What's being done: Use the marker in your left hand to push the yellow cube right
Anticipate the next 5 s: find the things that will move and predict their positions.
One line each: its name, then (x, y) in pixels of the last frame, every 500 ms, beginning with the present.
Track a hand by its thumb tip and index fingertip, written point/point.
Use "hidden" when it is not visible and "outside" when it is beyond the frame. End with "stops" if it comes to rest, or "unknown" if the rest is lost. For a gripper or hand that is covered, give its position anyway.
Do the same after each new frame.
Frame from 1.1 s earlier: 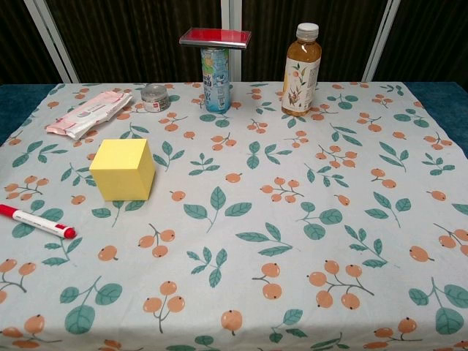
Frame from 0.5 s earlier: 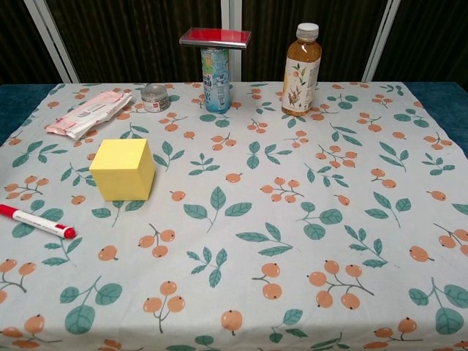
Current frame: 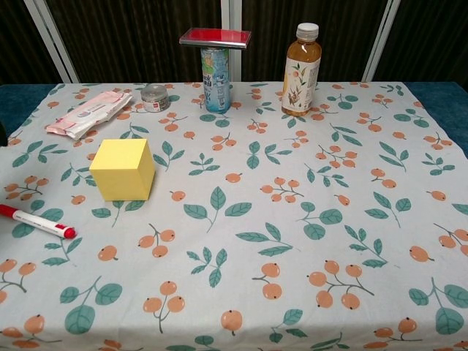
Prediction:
red and white marker: (34, 221) (34, 221) (34, 221) (34, 221) (34, 221) (34, 222) (36, 216) (36, 191) (37, 168) (59, 169) (103, 166)
yellow cube: (124, 169) (124, 169) (124, 169) (124, 169) (124, 169) (124, 169) (124, 169) (124, 169) (124, 169) (134, 168) (165, 165)
five-fingered robot hand: (0, 186)/(4, 144) (7, 221)/(31, 192) (15, 225)/(40, 199) (21, 227)/(39, 205) (24, 227)/(34, 211) (26, 227)/(31, 214) (24, 223)/(27, 210) (22, 200)/(24, 186) (24, 176)/(27, 163) (47, 176)/(51, 163) (90, 173)/(94, 160)

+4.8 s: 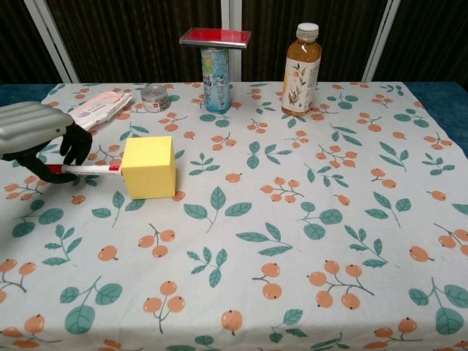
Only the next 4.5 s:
red and white marker: (86, 170) (128, 161) (160, 152) (149, 152) (172, 154) (208, 157) (249, 170) (169, 148) (122, 170) (125, 164)
yellow cube: (150, 167) (186, 161) (216, 157) (219, 157) (239, 160) (271, 167) (321, 181) (314, 184) stops
five-fingered robot hand: (75, 177)/(78, 163) (112, 168)/(117, 155) (142, 159)/(146, 146) (133, 158)/(136, 147) (160, 160)/(163, 148) (197, 164)/(202, 151) (238, 176)/(242, 163) (158, 156)/(162, 142) (86, 165)/(105, 139) (18, 151)/(40, 82)

